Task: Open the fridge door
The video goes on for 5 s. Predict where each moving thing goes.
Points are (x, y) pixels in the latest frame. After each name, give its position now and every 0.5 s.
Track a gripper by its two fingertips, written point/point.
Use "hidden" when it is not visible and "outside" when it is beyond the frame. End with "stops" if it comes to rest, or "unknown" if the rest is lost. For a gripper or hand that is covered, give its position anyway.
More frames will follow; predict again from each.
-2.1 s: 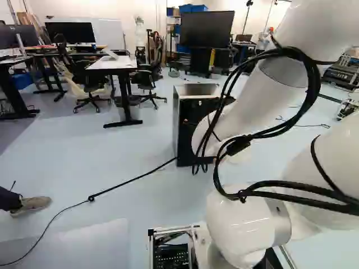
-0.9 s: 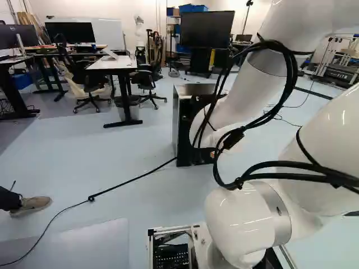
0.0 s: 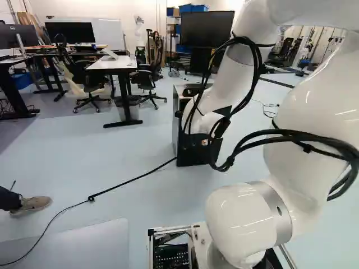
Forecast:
robot gripper: (194, 112)/(215, 116) (189, 107)/(208, 114) (185, 104)/(200, 115) (182, 102)/(193, 116) (180, 102)/(186, 117) (179, 102)/(182, 119) (179, 103)/(179, 120) stops

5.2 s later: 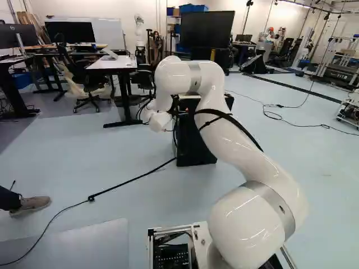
black mini fridge door: (201, 132) (201, 132) (201, 132) (201, 132) (202, 133) (204, 137) (208, 140) (211, 143) (215, 145) (218, 146) (219, 147)
robot gripper: (179, 103)/(178, 119) (183, 103)/(181, 118) (186, 103)/(184, 118) (187, 104)/(186, 118) (189, 107)/(188, 119) (195, 112)/(194, 124) (202, 119)/(200, 130) (209, 124)/(207, 135) (217, 129)/(215, 140) (219, 130)/(218, 141) (222, 129)/(220, 140)

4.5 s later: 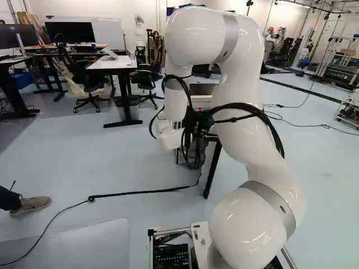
black mini fridge door: (218, 146) (219, 147) (219, 147) (224, 147) (228, 147) (233, 147) (238, 147) (241, 147) stops
black strap with cord: (103, 196) (103, 196) (103, 196) (105, 197) (109, 199) (115, 202) (121, 204) (125, 205) (126, 206) stops
robot gripper: (219, 130)/(218, 141) (222, 129)/(220, 140) (225, 128)/(223, 138) (230, 127)/(228, 138) (236, 126)/(234, 136) (244, 123)/(243, 134) (253, 122)/(251, 132) (257, 120)/(255, 131) (256, 120)/(254, 131) (254, 120)/(253, 131) (250, 121)/(249, 132)

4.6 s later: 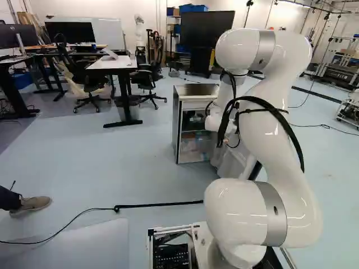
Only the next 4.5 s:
robot gripper: (254, 120)/(252, 131) (249, 122)/(248, 133) (244, 123)/(243, 134) (240, 122)/(241, 133) (237, 119)/(240, 130) (230, 118)/(240, 129) (218, 118)/(236, 126) (212, 120)/(234, 125) (208, 123)/(231, 125) (205, 124)/(229, 125)

